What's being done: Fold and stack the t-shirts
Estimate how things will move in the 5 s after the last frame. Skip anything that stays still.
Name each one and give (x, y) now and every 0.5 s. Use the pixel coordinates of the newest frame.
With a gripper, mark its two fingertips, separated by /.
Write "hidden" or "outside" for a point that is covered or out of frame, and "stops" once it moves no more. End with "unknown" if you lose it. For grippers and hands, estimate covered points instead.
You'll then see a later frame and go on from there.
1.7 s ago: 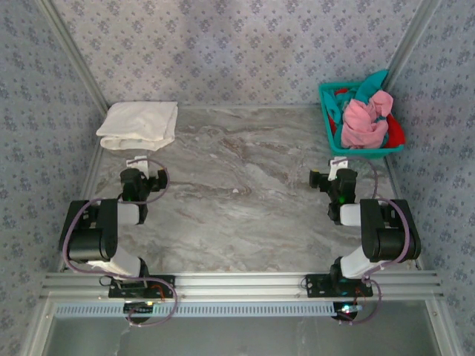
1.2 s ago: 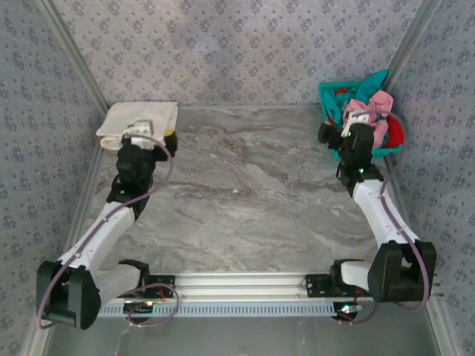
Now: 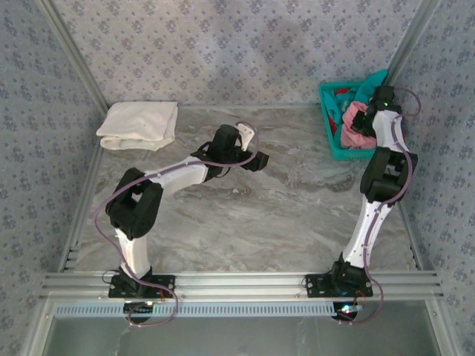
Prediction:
pink t-shirt: (364, 125) (356, 103) (258, 120) (246, 160) (244, 163) (243, 162) (241, 162) (240, 161) (240, 160) (246, 164) (250, 169)
robot's left gripper: (248, 146)/(266, 156) (235, 123)/(256, 135) (194, 143)/(215, 151) (198, 164)/(211, 168) (237, 180)/(249, 188) (241, 183)/(241, 183) (226, 161)/(230, 163) (248, 177)/(261, 190) (243, 174)/(243, 174) (214, 154)/(214, 154) (199, 104)/(199, 104)
robot's right gripper: (358, 129)/(360, 130) (361, 90)/(364, 91) (271, 107)/(274, 106) (261, 141)/(271, 143) (269, 155)/(282, 159) (271, 162)/(273, 163) (271, 144)/(272, 144) (275, 152)/(276, 153) (276, 144)/(276, 145) (277, 127)/(277, 127) (282, 94)/(283, 94)

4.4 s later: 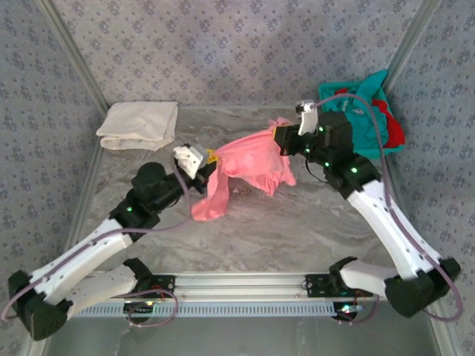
pink t-shirt: (246, 164) (248, 168) (257, 180) (264, 191) (264, 191) (263, 191) (251, 193) (237, 185) (221, 167) (216, 165) (232, 189)
robot's left gripper: (217, 153)/(217, 153) (200, 111)/(200, 111) (172, 129)/(186, 131) (185, 200)/(202, 199) (193, 208)/(206, 206) (195, 206)/(195, 206) (170, 188)/(170, 188) (142, 155)/(142, 155) (122, 126)/(122, 126) (160, 65)/(171, 71) (180, 81)/(198, 87)
robot's right gripper: (276, 129)/(276, 129) (283, 99)/(284, 99) (278, 103)/(290, 106) (256, 142)/(268, 142) (255, 156)/(266, 154) (264, 159)/(266, 158) (269, 142)/(269, 142) (294, 129)/(295, 129) (315, 127)/(316, 127) (301, 101)/(308, 102) (296, 116)/(308, 120)

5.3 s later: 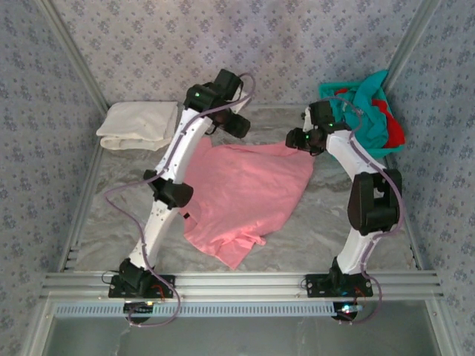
robot's left gripper: (224, 121)/(241, 130) (174, 163)/(196, 165) (191, 187)/(210, 186) (193, 191)/(211, 189) (197, 192)/(215, 192) (200, 201)/(220, 205) (199, 200)/(219, 206) (190, 196)/(208, 197) (197, 180)/(214, 179) (196, 170)/(212, 170) (180, 178)/(197, 177)
robot's right gripper: (289, 142)/(300, 145) (286, 141)/(297, 143) (285, 143)/(297, 145) (288, 144)/(289, 145) (286, 109)/(287, 109) (280, 104)/(286, 111) (273, 92)/(285, 100) (282, 140)/(292, 143) (288, 163)/(297, 165) (293, 171)/(300, 173) (294, 174)/(302, 177)

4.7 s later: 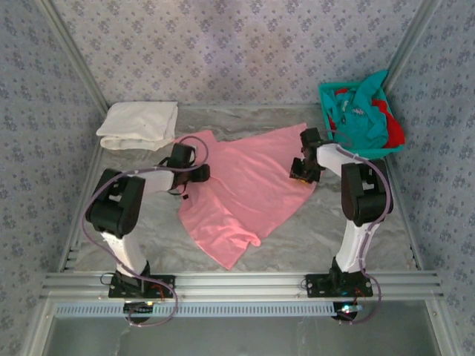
pink t-shirt: (240, 187) (239, 190) (242, 185) (241, 181) (240, 177) (240, 176) (235, 166) (233, 158) stops
robot's left gripper: (190, 172)/(206, 172) (183, 164)/(200, 163) (195, 151)/(210, 150) (192, 122)/(208, 120) (174, 160)/(193, 158) (188, 183)/(202, 181) (180, 169)/(193, 166) (174, 149)/(188, 146) (188, 189)/(206, 189) (190, 210)/(204, 212) (189, 198)/(189, 198)
robot's right gripper: (294, 178)/(301, 180) (291, 161)/(299, 164) (302, 162)/(310, 165) (301, 154)/(309, 158) (302, 169)/(310, 172) (290, 166)/(294, 167) (290, 155)/(293, 155) (288, 133)/(292, 134) (287, 151)/(294, 153) (296, 176)/(303, 180) (293, 173)/(294, 173)

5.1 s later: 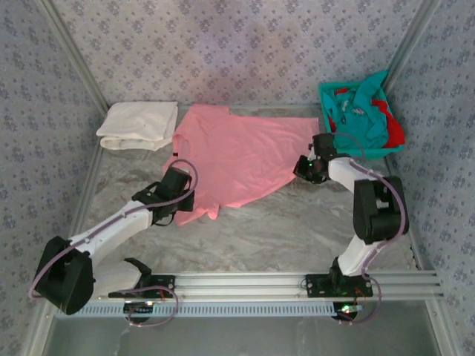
pink t-shirt: (233, 157) (235, 158) (237, 159) (237, 159) (237, 159) (238, 160) (241, 162) (242, 164) (242, 166) (242, 170) (245, 172)
robot's left gripper: (186, 197)/(186, 197) (180, 191)/(180, 191) (183, 192)/(187, 192) (197, 210)/(207, 211) (202, 207)/(212, 208) (199, 205)/(209, 206) (193, 212)/(203, 212) (195, 222)/(207, 222) (188, 219)/(188, 219) (176, 223)/(176, 223) (173, 217)/(173, 217)
robot's right gripper: (296, 172)/(297, 173) (300, 150)/(301, 150) (290, 151)/(298, 154) (294, 149)/(300, 151) (287, 146)/(290, 147) (295, 144)/(296, 144) (310, 184)/(310, 184) (315, 189)/(315, 189) (319, 187)/(320, 187) (320, 206)/(321, 207) (327, 211)/(328, 211)

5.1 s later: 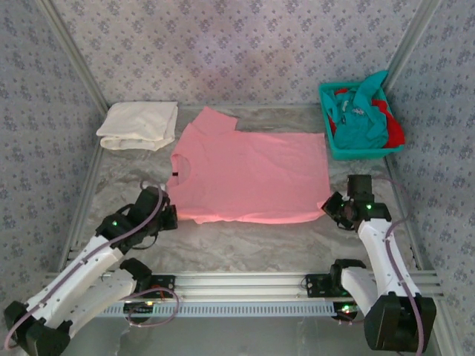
pink t-shirt: (246, 173) (246, 166) (246, 161) stops
robot's left gripper: (173, 214)/(173, 214) (176, 186)/(176, 186) (181, 175)/(181, 175) (185, 153)/(185, 153) (179, 161)/(190, 160) (196, 173)/(209, 172) (203, 168)/(210, 168) (207, 160)/(207, 160) (201, 151)/(209, 151) (186, 162)/(197, 159) (191, 159)/(195, 158)
robot's right gripper: (328, 209)/(328, 209) (330, 186)/(330, 187) (329, 176)/(330, 176) (328, 168)/(329, 169) (321, 154)/(330, 160) (307, 160)/(316, 164) (307, 159)/(316, 163) (307, 159)/(316, 162) (306, 159)/(315, 163) stops

